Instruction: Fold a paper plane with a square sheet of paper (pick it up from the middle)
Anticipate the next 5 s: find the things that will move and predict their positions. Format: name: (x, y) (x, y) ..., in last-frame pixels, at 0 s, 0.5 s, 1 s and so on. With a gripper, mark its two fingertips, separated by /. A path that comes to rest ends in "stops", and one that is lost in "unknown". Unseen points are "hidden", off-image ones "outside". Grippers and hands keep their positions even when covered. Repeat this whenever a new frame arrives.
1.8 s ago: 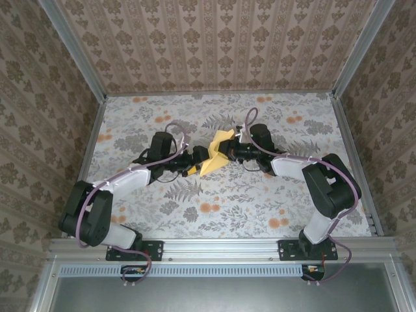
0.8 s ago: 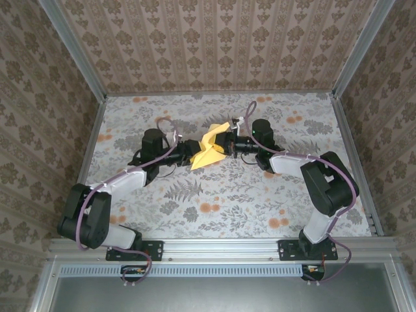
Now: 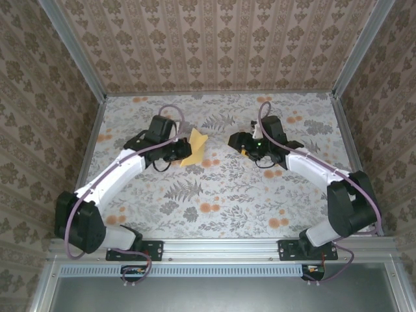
yellow paper sheet: (194, 148) (192, 167) (201, 166) (200, 167) (203, 170) (208, 171) (214, 173) (215, 172) stops
robot's left gripper: (189, 151)/(190, 151) (187, 164)/(192, 166) (181, 160)/(199, 157) (160, 171)/(178, 162) (164, 170)/(181, 160) (173, 173)/(190, 163) (187, 178)/(201, 167) (197, 182)/(206, 174) (202, 181)/(208, 176) (204, 179)/(209, 174) (209, 170)/(210, 169)
robot's right gripper: (228, 143)/(238, 150) (248, 152)/(262, 158) (241, 158)/(253, 162) (196, 172)/(204, 173) (202, 183)/(210, 180) (211, 178)/(221, 176) (213, 177)/(222, 179) (218, 176)/(225, 178) stops

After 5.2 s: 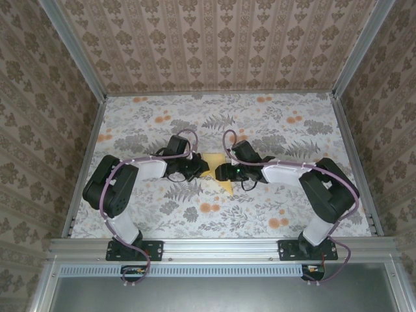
yellow paper sheet: (217, 170) (217, 169) (217, 169) (217, 170) (215, 170) (214, 169) (211, 169) (209, 168) (207, 171) stops
robot's left gripper: (210, 171)/(210, 171) (212, 169)/(212, 169) (212, 170)/(212, 170) (212, 171)/(212, 170) (203, 169)/(209, 163) (193, 169)/(202, 160) (191, 171)/(200, 162) (198, 168)/(205, 162) (199, 170)/(203, 166) stops
robot's right gripper: (217, 175)/(227, 175) (216, 181)/(227, 175) (217, 179)/(224, 175) (220, 176)/(224, 174) (221, 176)/(223, 175) (220, 178)/(222, 177) (217, 176)/(219, 175) (212, 180)/(215, 180) (211, 177)/(219, 174) (206, 182)/(214, 174) (208, 179)/(213, 174)

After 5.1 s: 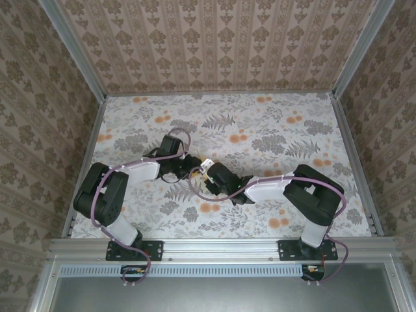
yellow paper sheet: (207, 172) (206, 170) (206, 170) (204, 171) (202, 174) (202, 175) (202, 175) (199, 175) stops
robot's left gripper: (199, 171)/(202, 168) (190, 174)/(194, 171) (194, 171)/(198, 168) (197, 171)/(200, 168) (191, 170)/(194, 168) (193, 169)/(195, 167) (193, 170)/(195, 168) (192, 171)/(194, 169) (187, 174)/(189, 171) (184, 175)/(186, 173) (185, 170)/(187, 168)
robot's right gripper: (208, 179)/(212, 174) (212, 177)/(214, 175) (211, 179)/(213, 179) (208, 178)/(213, 176) (201, 180)/(210, 171) (199, 184)/(207, 172) (199, 180)/(205, 169) (200, 176)/(201, 175) (198, 172)/(198, 172) stops

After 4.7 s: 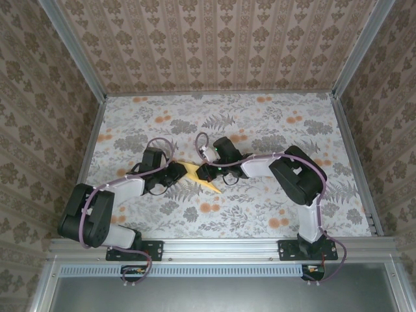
robot's left gripper: (184, 174)/(186, 172) (187, 170)/(189, 169) (188, 172)/(190, 170) (189, 171)/(190, 170) (189, 171)/(190, 170) (189, 173)/(190, 172) (189, 173)/(190, 172) (189, 173)/(190, 172) (189, 171)/(190, 169) (192, 170)/(194, 169) (199, 177)/(200, 176)
robot's right gripper: (196, 175)/(196, 174) (196, 174)/(196, 174) (196, 176)/(196, 176) (194, 176)/(196, 176) (193, 177)/(197, 176) (196, 175)/(203, 174) (198, 180)/(205, 176) (201, 184)/(205, 181) (202, 180)/(204, 179) stops

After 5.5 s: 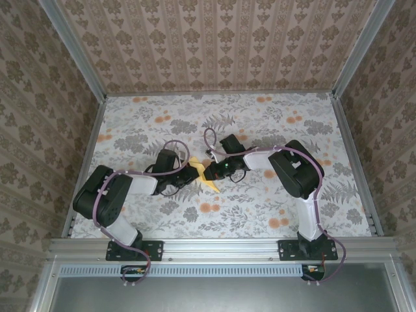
robot's right gripper: (203, 179)/(204, 179) (203, 179)/(204, 179) (203, 180)/(206, 180) (207, 182)/(209, 183) (207, 183)/(209, 183) (206, 183)/(209, 183) (211, 185)/(214, 185) (212, 186)/(214, 186) (209, 180)/(211, 180) (207, 187)/(208, 186) (208, 188)/(209, 188)

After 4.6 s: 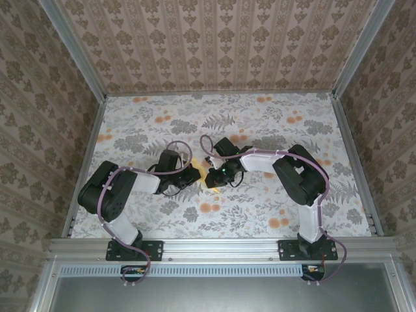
robot's left gripper: (200, 176)/(201, 176) (200, 177)/(200, 177) (199, 177)/(199, 177) (199, 178)/(199, 178) (199, 178)/(199, 178) (199, 178)/(199, 178) (200, 177)/(200, 177) (197, 171)/(199, 170) (191, 171)/(192, 170) (180, 167)/(181, 166) (178, 164)/(184, 161)
robot's right gripper: (207, 187)/(208, 187) (208, 189)/(209, 189) (216, 194)/(217, 194) (217, 195)/(218, 195) (221, 197)/(222, 197) (209, 187)/(210, 186) (208, 189)/(209, 189) (209, 189)/(209, 189) (209, 189)/(210, 189) (209, 189)/(210, 189) (204, 179)/(211, 179)

